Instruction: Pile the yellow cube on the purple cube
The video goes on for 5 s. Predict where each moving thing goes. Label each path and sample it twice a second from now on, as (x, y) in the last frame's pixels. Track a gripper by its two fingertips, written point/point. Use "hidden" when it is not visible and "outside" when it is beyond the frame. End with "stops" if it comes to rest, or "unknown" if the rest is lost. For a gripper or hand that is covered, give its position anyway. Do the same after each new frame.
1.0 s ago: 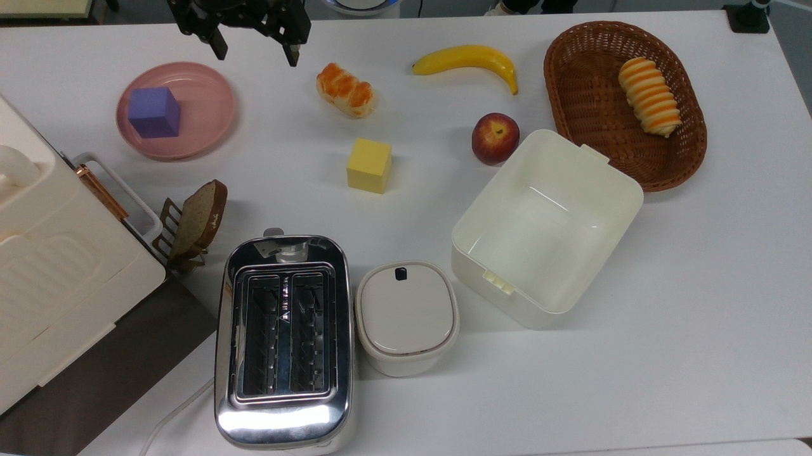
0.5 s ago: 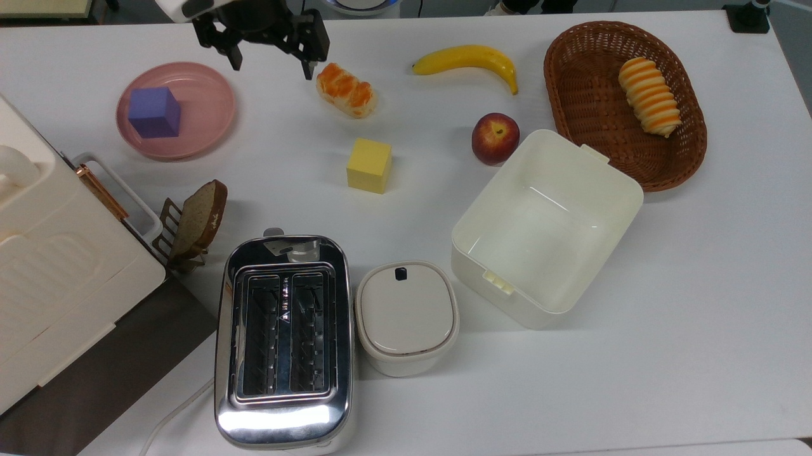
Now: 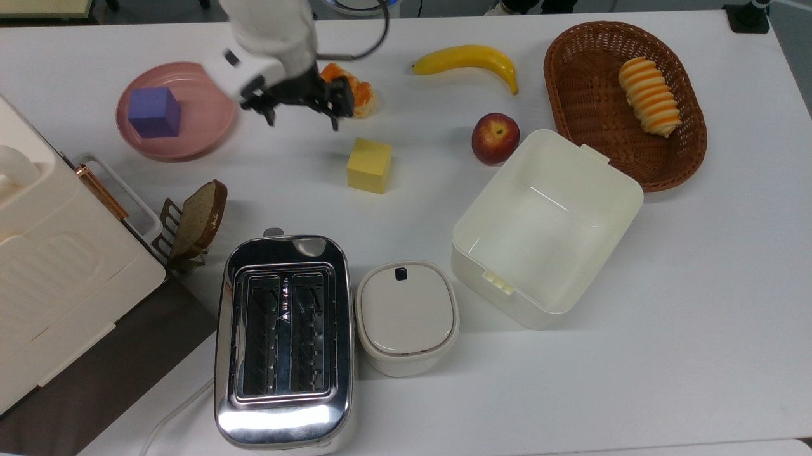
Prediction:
yellow cube: (369, 166) (369, 166) (369, 166) (363, 162) (303, 128) (179, 114) (143, 118) (126, 106) (111, 75) (115, 73) (125, 72)
purple cube: (154, 111) (154, 111) (154, 111) (154, 111) (154, 111) (154, 111) (152, 111) (140, 101) (137, 86) (150, 95) (150, 95)
gripper: (273, 119)/(333, 123) (323, 133)/(379, 137) (346, 142)/(399, 150) (349, 160)/(392, 168) (287, 119)/(321, 127) (150, 102)/(185, 110) (131, 119)/(165, 125) (115, 106)/(149, 112) (93, 67)/(127, 71) (100, 71)/(134, 74) (110, 73)/(145, 74)

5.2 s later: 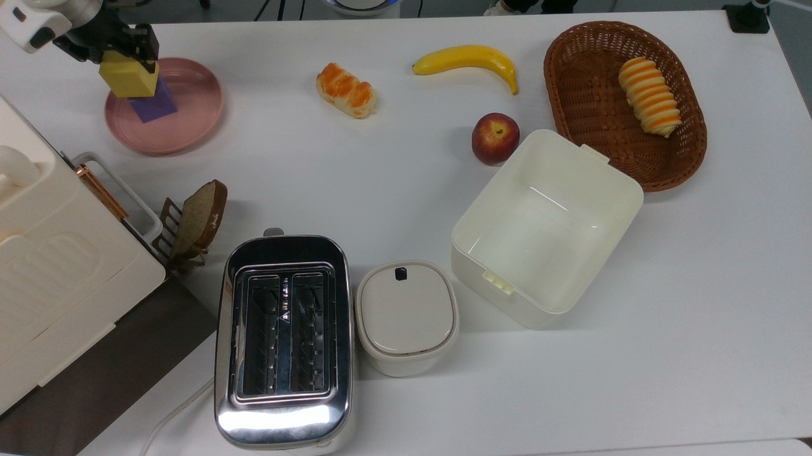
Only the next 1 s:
gripper: (115, 70)/(151, 70) (104, 67)/(157, 66) (109, 68)/(169, 74)

